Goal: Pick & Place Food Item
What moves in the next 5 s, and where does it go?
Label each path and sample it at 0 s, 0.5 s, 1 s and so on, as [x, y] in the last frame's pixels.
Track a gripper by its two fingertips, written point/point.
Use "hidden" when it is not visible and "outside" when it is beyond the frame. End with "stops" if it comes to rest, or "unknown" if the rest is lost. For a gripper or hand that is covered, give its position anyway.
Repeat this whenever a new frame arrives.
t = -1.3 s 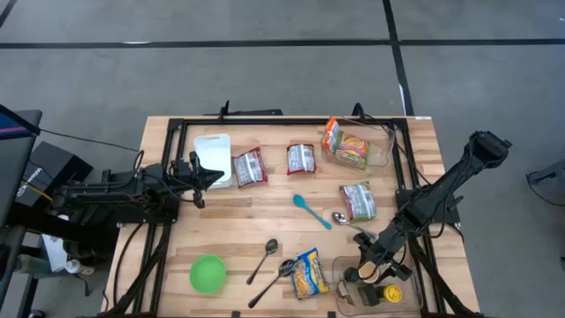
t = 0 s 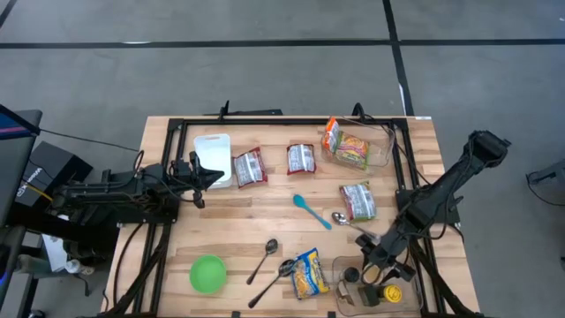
robot's right gripper: [380, 285]/[364, 272] [384, 286]/[366, 272] [386, 289]/[363, 271] [386, 290]/[363, 272] [385, 288]/[362, 269] [365, 278]/[346, 255] [345, 265]/[332, 244] [331, 248]/[328, 240] [327, 242]/[327, 241] [326, 239]/[325, 238] [321, 226]/[321, 226]

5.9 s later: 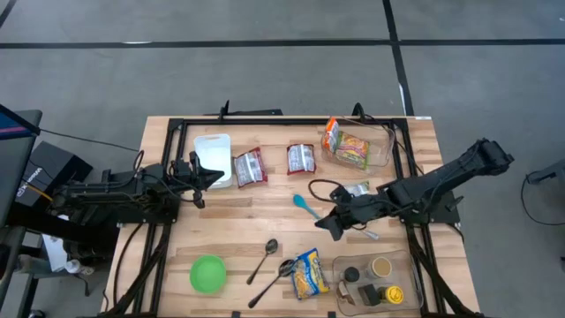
robot's right gripper: [315, 224]/[315, 224] [327, 221]/[327, 221] [357, 221]/[357, 221] [359, 219]/[359, 219] [357, 216]/[358, 215] [353, 220]/[360, 218] [348, 219]/[355, 220] [350, 216]/[356, 219] [351, 216]/[358, 219] [348, 214]/[354, 217] [347, 213]/[357, 217]

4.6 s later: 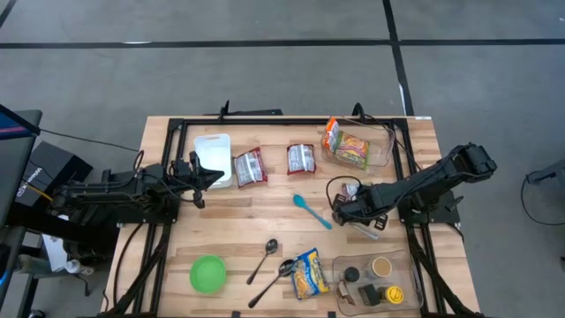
robot's right gripper: [348, 214]/[355, 217] [345, 213]/[356, 218] [346, 211]/[357, 217] [356, 212]/[364, 217] [353, 213]/[362, 218] [354, 213]/[362, 217] [358, 213]/[363, 216] [360, 213]/[362, 215] [361, 218]/[361, 218] [367, 211]/[367, 211] [360, 196]/[360, 196]

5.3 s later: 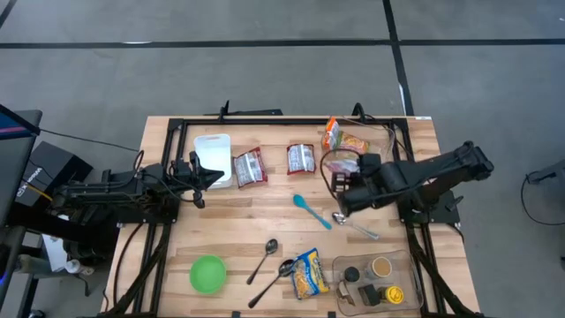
green snack bag with white label: [350, 175] [350, 141] [353, 132] [353, 128] [352, 128] [352, 130] [353, 134] [354, 139] [355, 144] stops
robot's right gripper: [352, 178]/[352, 178] [356, 145]/[356, 145] [369, 125]/[369, 125] [369, 123]/[369, 123] [363, 123]/[363, 123] [363, 131]/[363, 131] [361, 132]/[361, 132] [363, 146]/[363, 146] [362, 155]/[363, 155] [363, 157]/[370, 156] [348, 148]/[354, 147]

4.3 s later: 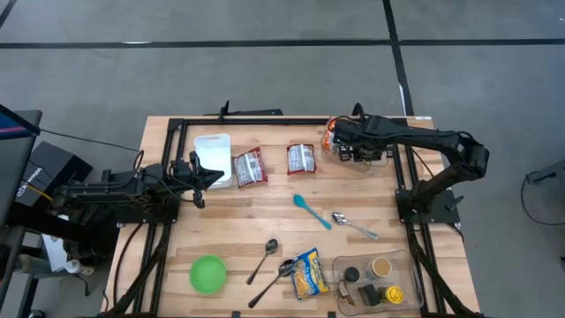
robot's right gripper: [363, 157]/[368, 156] [358, 152]/[364, 151] [329, 157]/[334, 154] [323, 175]/[328, 172] [327, 189]/[332, 186] [349, 199]/[355, 196] [343, 195]/[347, 191] [352, 202]/[356, 197] [355, 218]/[357, 213] [353, 225]/[355, 220] [351, 224]/[353, 219]

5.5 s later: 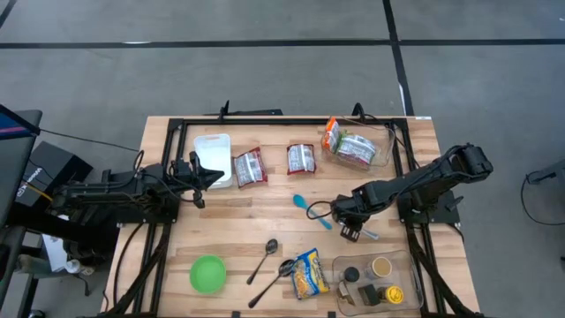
silver spoon: [355, 226] [355, 226] [356, 225] [357, 224] [336, 210] [315, 196] [290, 172] [284, 164] [278, 155] [272, 147] [266, 147]
robot's right gripper: [350, 224]/[352, 219] [354, 227]/[356, 222] [354, 226]/[357, 222] [356, 224]/[356, 223] [346, 224]/[346, 223] [320, 209]/[320, 209] [286, 173]/[287, 173] [294, 144]/[295, 144] [291, 143]/[292, 144] [272, 145]/[273, 145] [265, 143]/[266, 143]

